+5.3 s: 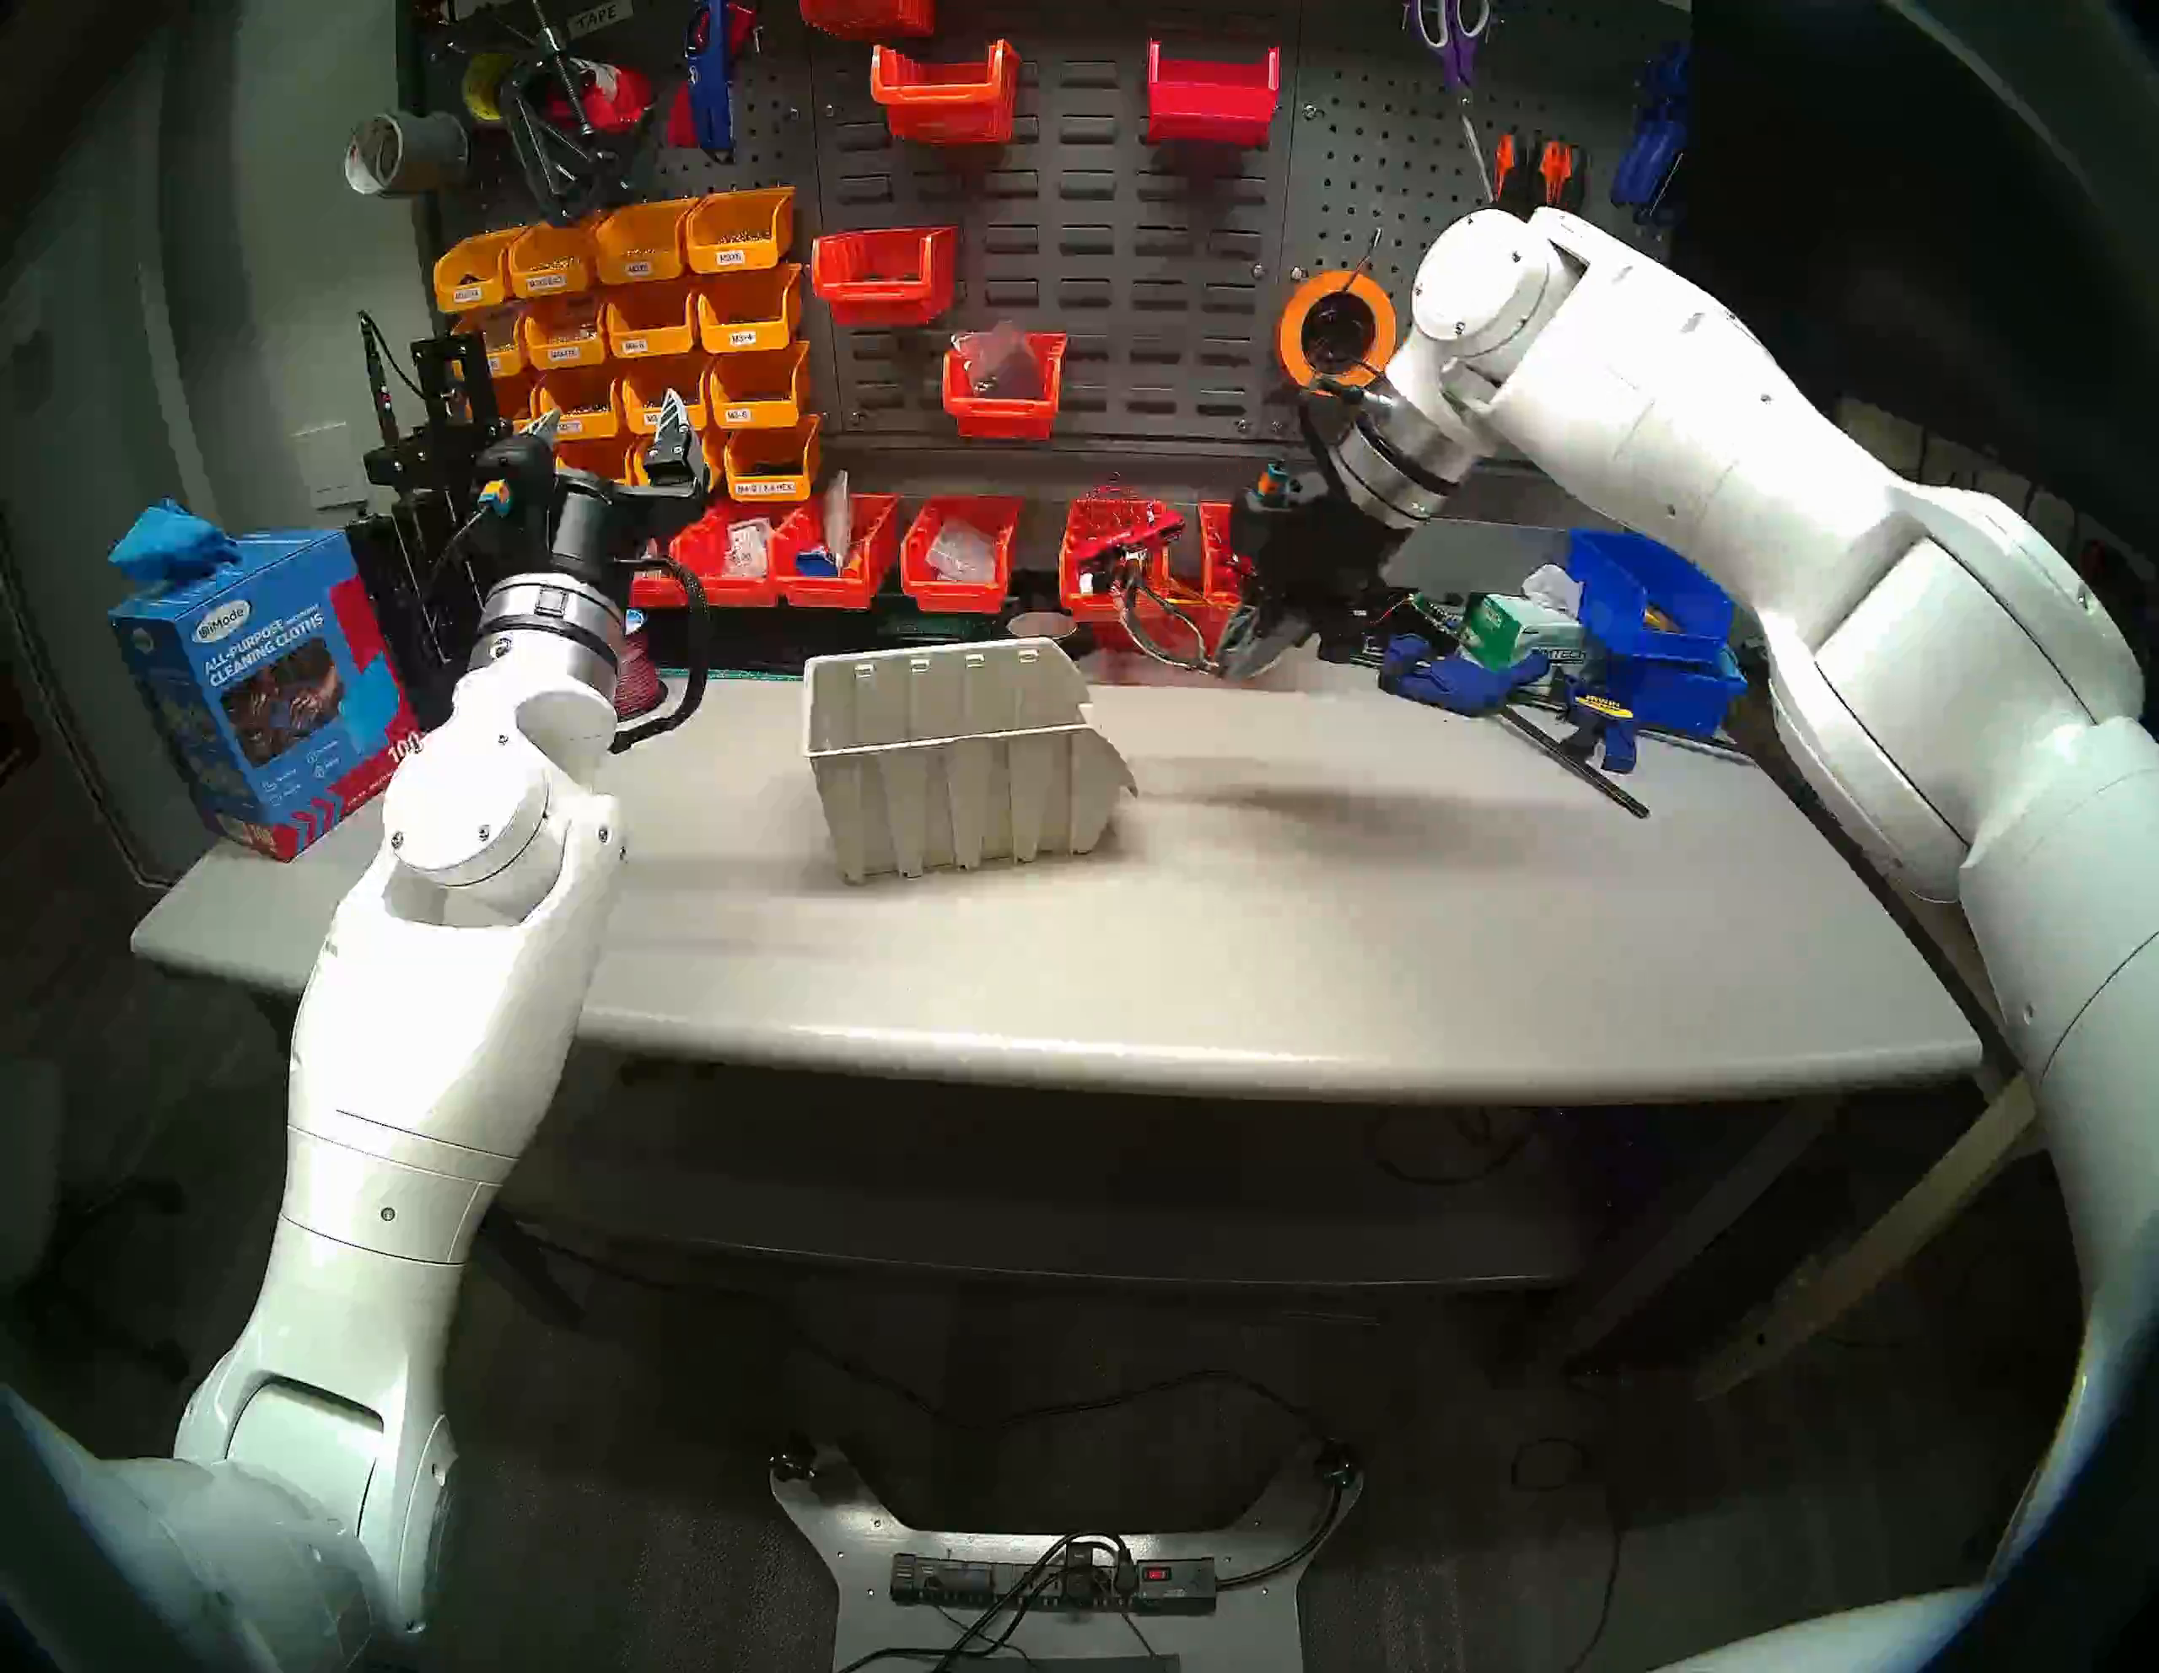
orange and black safety glasses: (1177, 621) (1299, 729) (1296, 799) (1292, 816) (1282, 820) stops
robot's left gripper: (536, 440)/(652, 424) (536, 440)/(652, 424) (536, 440)/(652, 424) (536, 440)/(652, 424) (536, 440)/(652, 423) (536, 440)/(652, 424) (536, 440)/(652, 424) (557, 426)/(674, 413) (675, 381)/(790, 402) (752, 407)/(849, 473) (822, 508)/(884, 605)
robot's right gripper: (1248, 626)/(1250, 629) (1353, 737)/(1354, 739) (1334, 813)/(1339, 824) (1313, 785)/(1333, 857) (1287, 660)/(1292, 743) (1289, 547)/(1269, 637) (1281, 471)/(1240, 562) (1311, 412)/(1247, 501) (1337, 397)/(1255, 478) stops

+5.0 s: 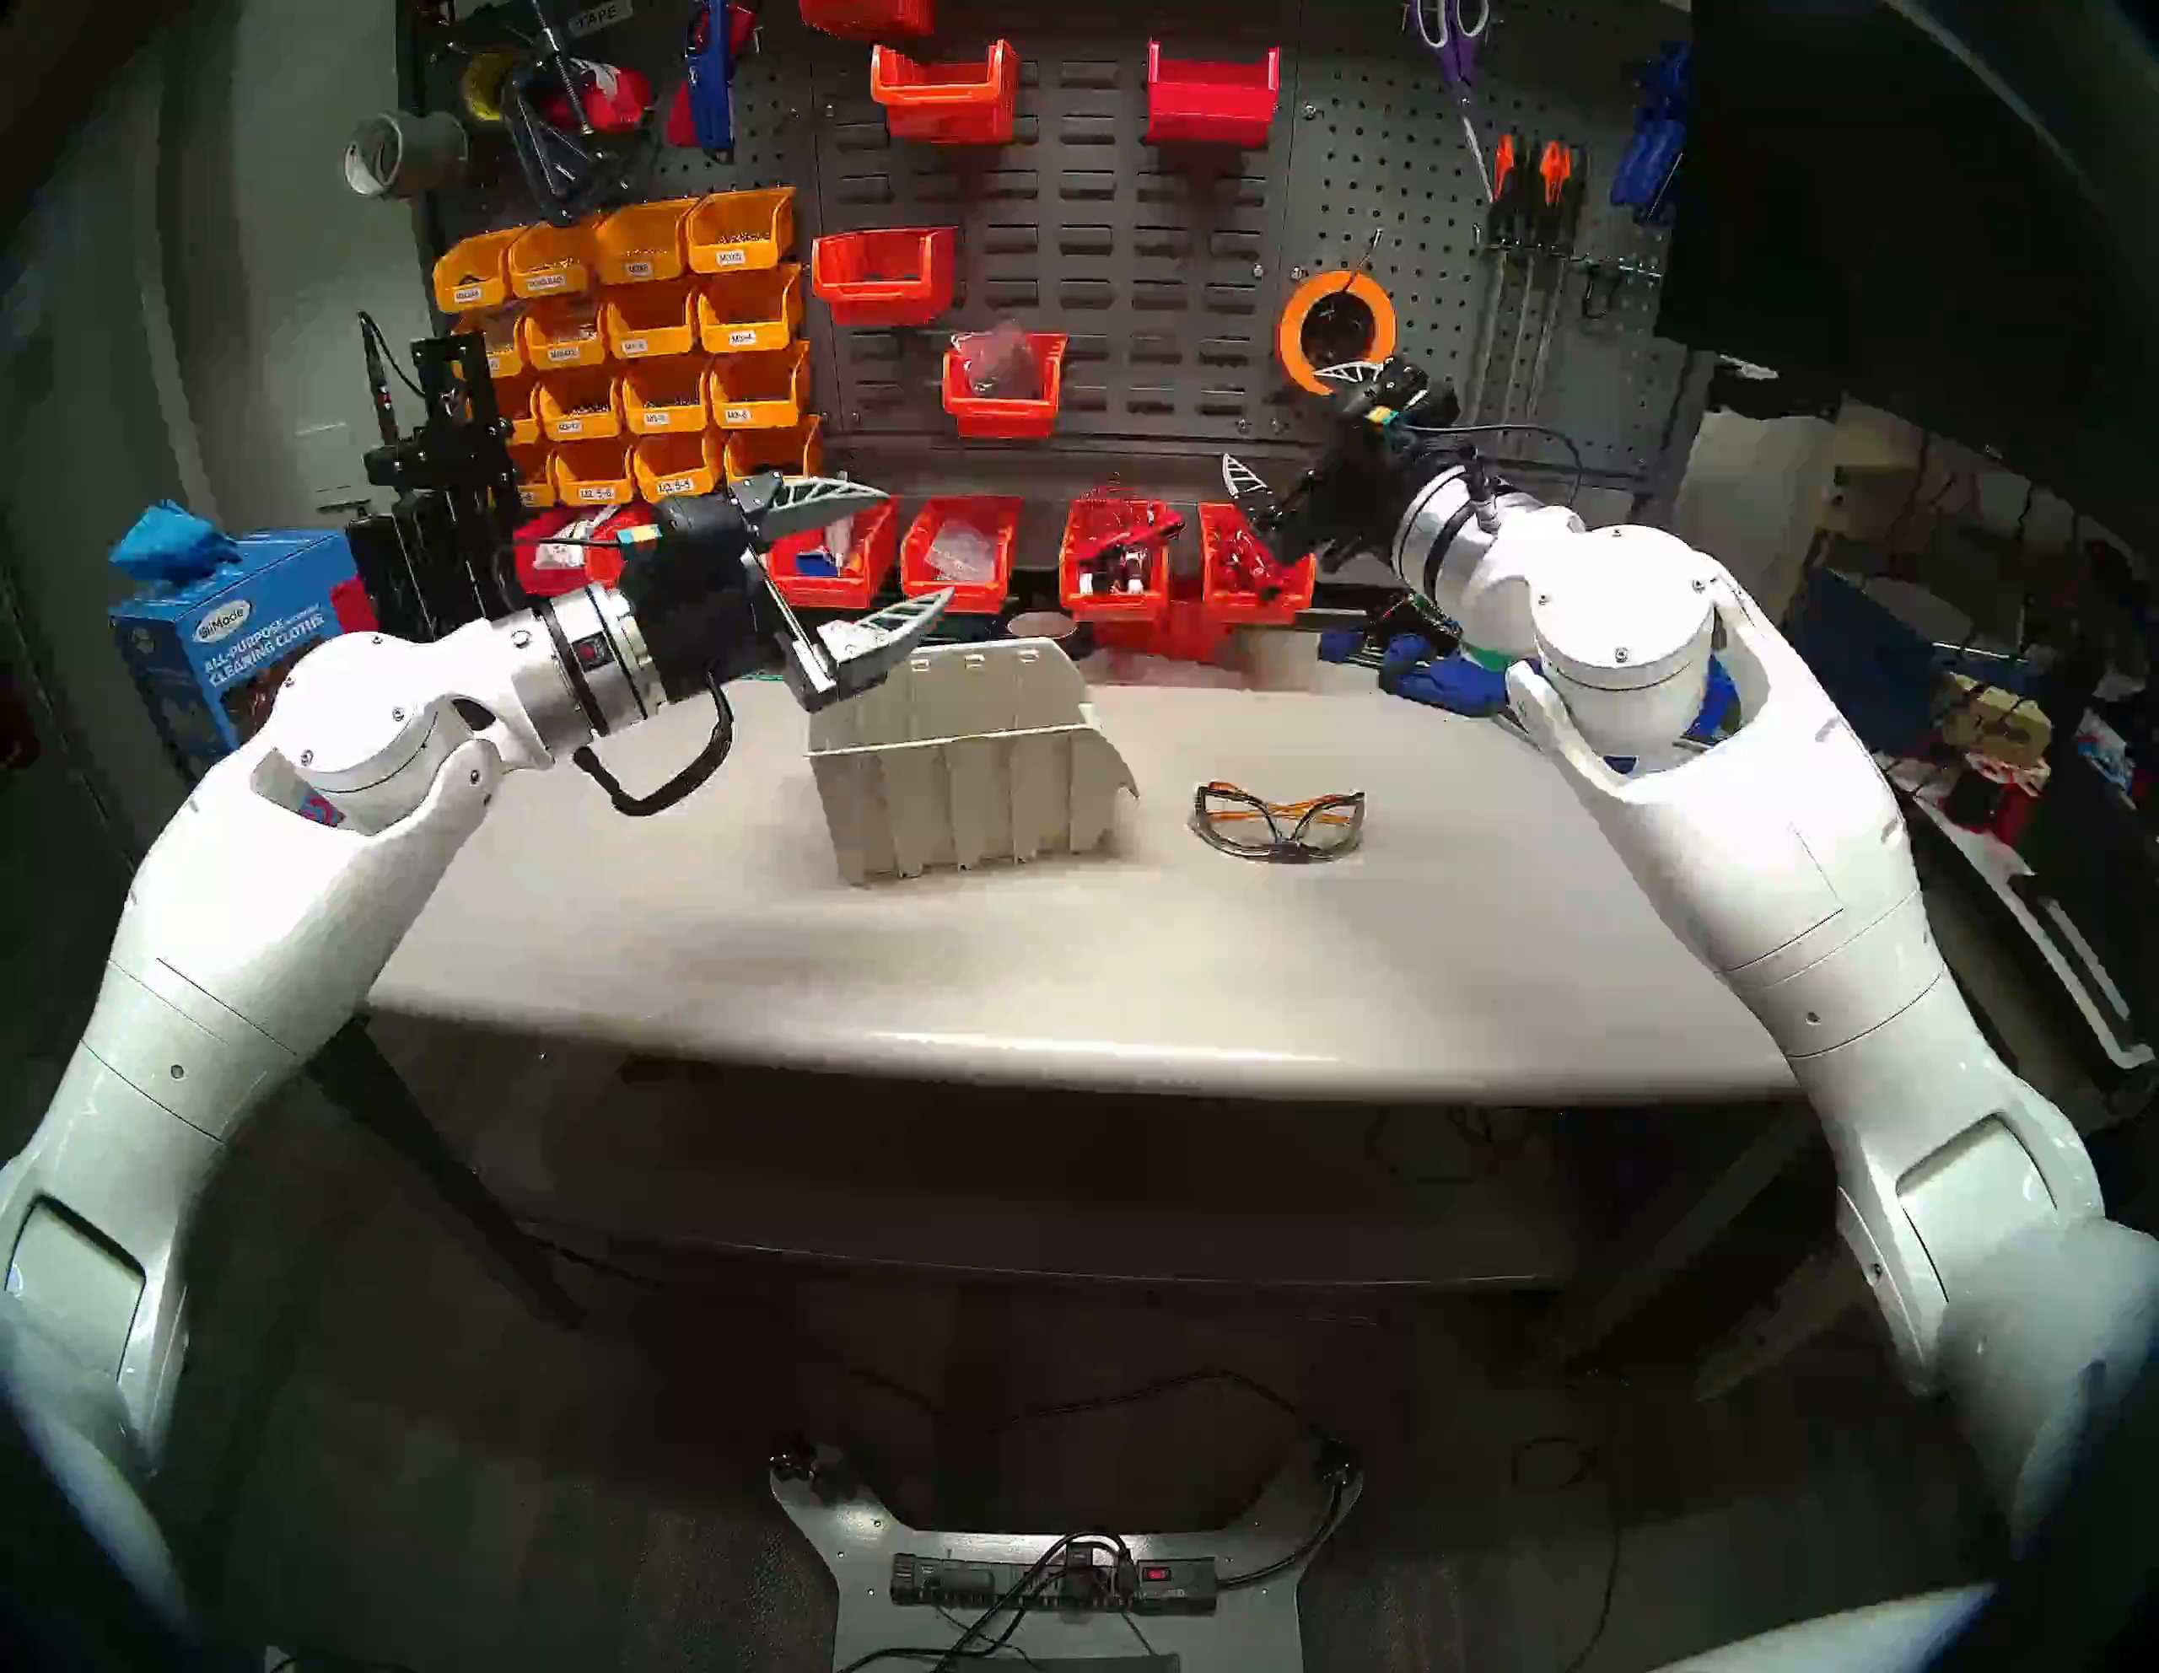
beige storage bin: (961, 759) (961, 759) (961, 759) (961, 759) (961, 759) (961, 758) (971, 710) (989, 621) (999, 572) (1009, 523) (1012, 573)
yellow and black safety glasses: hidden hidden hidden hidden hidden hidden hidden (1006, 668) (1018, 617) (1029, 567) (1029, 617)
robot's left gripper: (822, 508)/(884, 605) (856, 637)/(877, 750) (880, 663)/(880, 780) (892, 688)/(873, 790) (888, 655)/(866, 769) (864, 681)/(845, 789) (852, 681)/(834, 787) (833, 661)/(833, 673) (836, 582)/(837, 590) (863, 605)/(864, 613) (860, 649)/(859, 657)

